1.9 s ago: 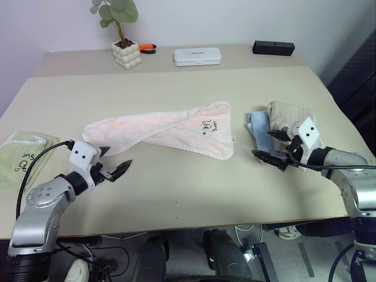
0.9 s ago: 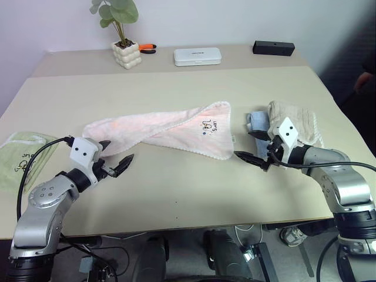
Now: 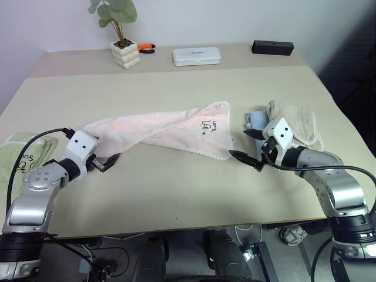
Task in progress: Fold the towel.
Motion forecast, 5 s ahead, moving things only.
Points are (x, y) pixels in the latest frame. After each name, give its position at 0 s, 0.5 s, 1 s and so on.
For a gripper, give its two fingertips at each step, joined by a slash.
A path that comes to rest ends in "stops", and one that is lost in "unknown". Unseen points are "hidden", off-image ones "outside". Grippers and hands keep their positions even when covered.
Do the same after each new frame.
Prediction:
pink towel: (166, 130) (166, 130) (166, 129) (163, 133) (157, 134) (155, 80) (148, 96) (153, 139) (155, 146) stops
left gripper: (99, 138)/(121, 153) (96, 142)/(117, 157) (105, 145)/(108, 147) (94, 148)/(98, 150) (92, 156)/(95, 157) (60, 56)/(64, 58) (59, 98)/(62, 101) (60, 141)/(64, 144) (58, 138)/(68, 144) (54, 127)/(74, 135) (75, 124)/(98, 135)
right gripper: (243, 131)/(228, 150) (241, 130)/(226, 150) (240, 126)/(225, 146) (229, 96)/(217, 119) (210, 112)/(211, 116) (236, 31)/(235, 37) (232, 83)/(232, 87) (235, 131)/(234, 135) (238, 127)/(234, 136) (241, 112)/(234, 128) (245, 116)/(232, 137)

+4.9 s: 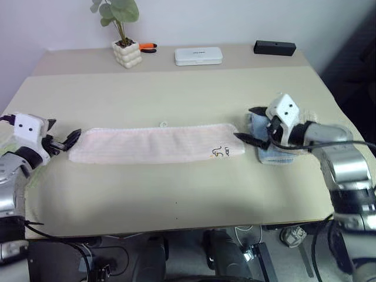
pink towel: (157, 145) (157, 145) (157, 145) (158, 145) (160, 145) (154, 146) (154, 146) (152, 146) (154, 146) (151, 146) (142, 143)
left gripper: (56, 119)/(82, 129) (148, 143)/(164, 162) (179, 152)/(192, 175) (162, 149)/(177, 170) (136, 143)/(154, 160) (132, 153)/(149, 170) (130, 160)/(147, 175) (121, 162)/(138, 172) (116, 149)/(123, 156) (104, 140)/(106, 145) (108, 135)/(110, 138)
right gripper: (248, 110)/(233, 134) (232, 140)/(229, 149) (227, 146)/(229, 150) (218, 140)/(219, 143) (195, 136)/(193, 137) (181, 135)/(175, 143) (180, 135)/(175, 143) (178, 143)/(176, 149) (174, 134)/(169, 158) (172, 130)/(166, 164) (177, 132)/(170, 165)

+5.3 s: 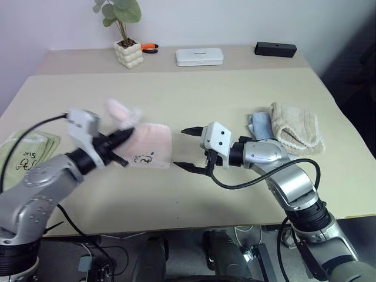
pink towel: (136, 141) (139, 145) (139, 145) (140, 147) (145, 146) (149, 145) (101, 118) (30, 128) (18, 153) (17, 156) (15, 159)
left gripper: (133, 127)/(135, 129) (141, 147)/(148, 153) (111, 128)/(119, 131) (126, 147)/(133, 150) (131, 148)/(134, 152) (135, 150)/(134, 154) (90, 122)/(90, 126) (21, 142)/(24, 143) outside outside (119, 130)/(142, 142)
right gripper: (180, 131)/(173, 163) (178, 130)/(172, 155) (163, 134)/(162, 137) (149, 153)/(147, 156) (160, 143)/(156, 161) (170, 134)/(164, 165) (176, 134)/(169, 167) (178, 137)/(172, 169) (179, 139)/(174, 170) (201, 137)/(191, 162) (223, 136)/(206, 153)

